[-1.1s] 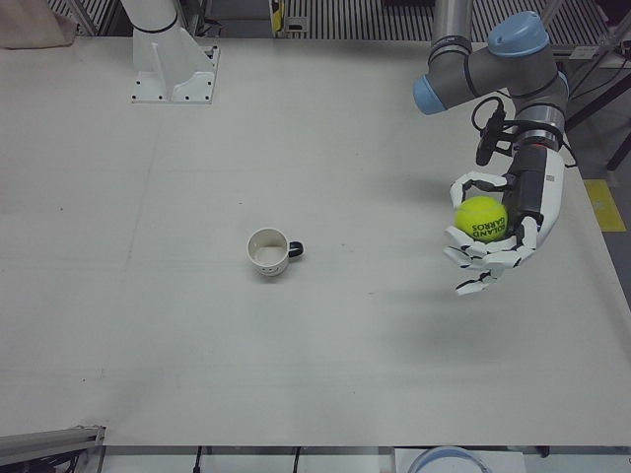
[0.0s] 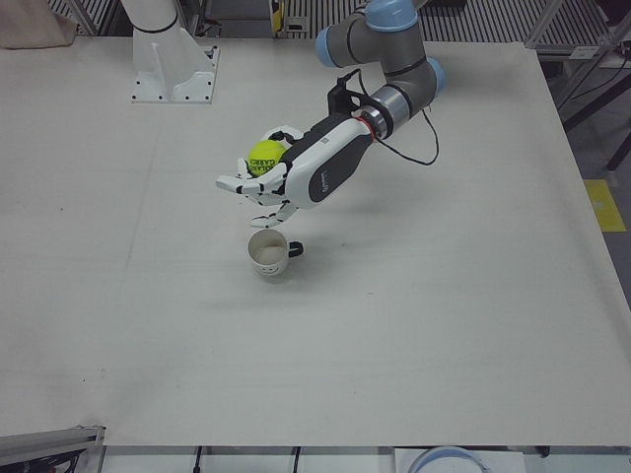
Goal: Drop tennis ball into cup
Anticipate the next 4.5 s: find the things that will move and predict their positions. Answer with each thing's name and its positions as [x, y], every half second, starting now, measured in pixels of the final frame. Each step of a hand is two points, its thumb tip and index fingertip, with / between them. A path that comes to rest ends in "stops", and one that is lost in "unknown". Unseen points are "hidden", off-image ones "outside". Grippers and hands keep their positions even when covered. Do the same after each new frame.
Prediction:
yellow tennis ball: [268, 160] [238, 184] [226, 203] [242, 216] [258, 229] [261, 236] [262, 241] [264, 247] [268, 254] [270, 254]
white robot hand: [262, 145]/[241, 160] [230, 171]/[214, 182] [217, 192]/[205, 201] [232, 205]/[221, 215] [246, 218]/[237, 228] [245, 216]/[233, 243] [242, 213]/[227, 258] [243, 212]/[225, 271] [263, 219]/[245, 279] [353, 242]/[343, 306]

